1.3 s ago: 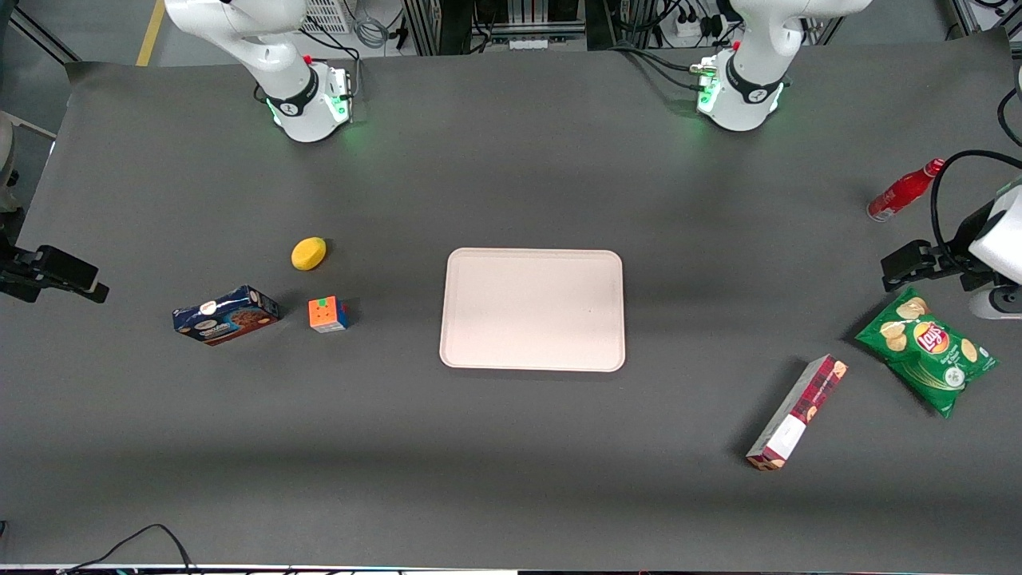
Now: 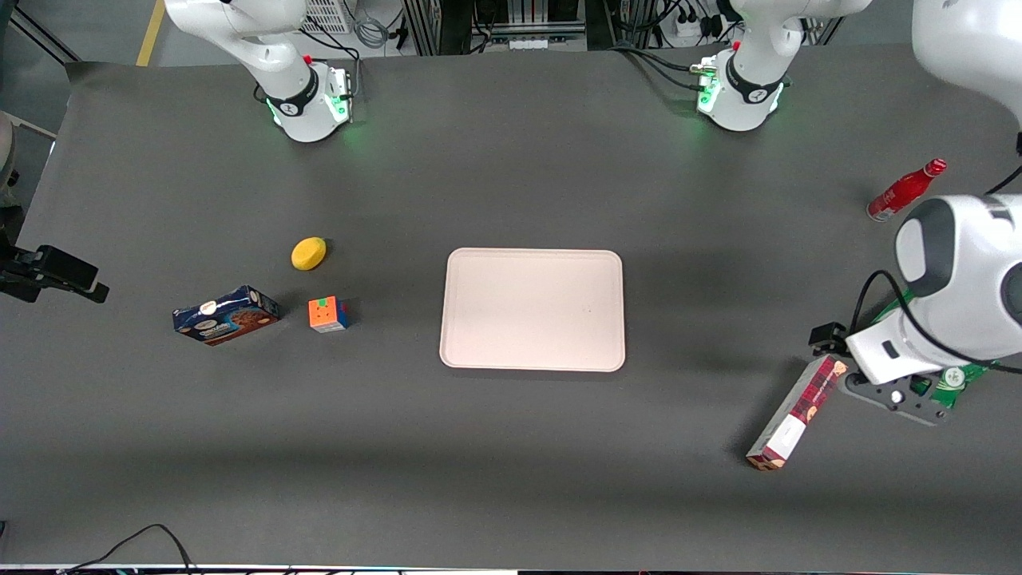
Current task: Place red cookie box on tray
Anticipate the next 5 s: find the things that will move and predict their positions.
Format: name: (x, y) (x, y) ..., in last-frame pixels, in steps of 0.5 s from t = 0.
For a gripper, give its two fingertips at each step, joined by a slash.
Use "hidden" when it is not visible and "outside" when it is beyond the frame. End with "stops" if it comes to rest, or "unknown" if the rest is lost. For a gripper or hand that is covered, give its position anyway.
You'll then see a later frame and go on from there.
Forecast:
red cookie box: (797, 412) (797, 412) (797, 412) (799, 415) (797, 391) (792, 350) (728, 321) (638, 302) (607, 291) stops
right gripper: (813, 332)/(816, 348) (797, 359)/(812, 378) (781, 386)/(808, 407) (780, 402)/(807, 420) (784, 379)/(801, 395) (784, 335)/(789, 353) (715, 308)/(724, 324) (621, 294)/(640, 305) (594, 290)/(616, 296) (589, 291)/(613, 295) (616, 299)/(637, 307)

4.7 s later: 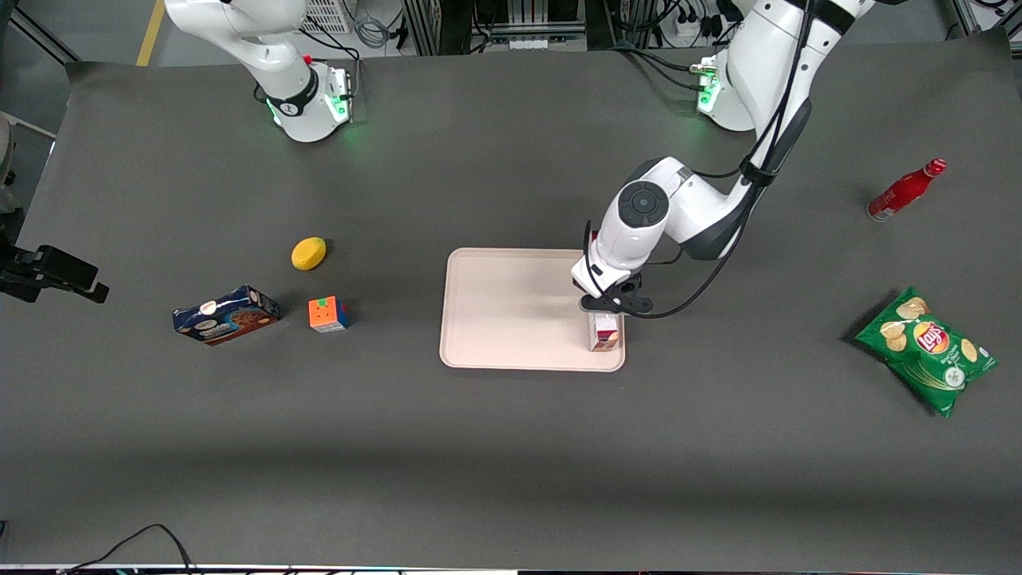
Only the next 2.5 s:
right gripper: (588, 291)/(615, 295) (643, 308)/(659, 318) (699, 325)/(704, 340) (765, 308)/(765, 327) (840, 264)/(838, 287) (886, 238)/(883, 262)

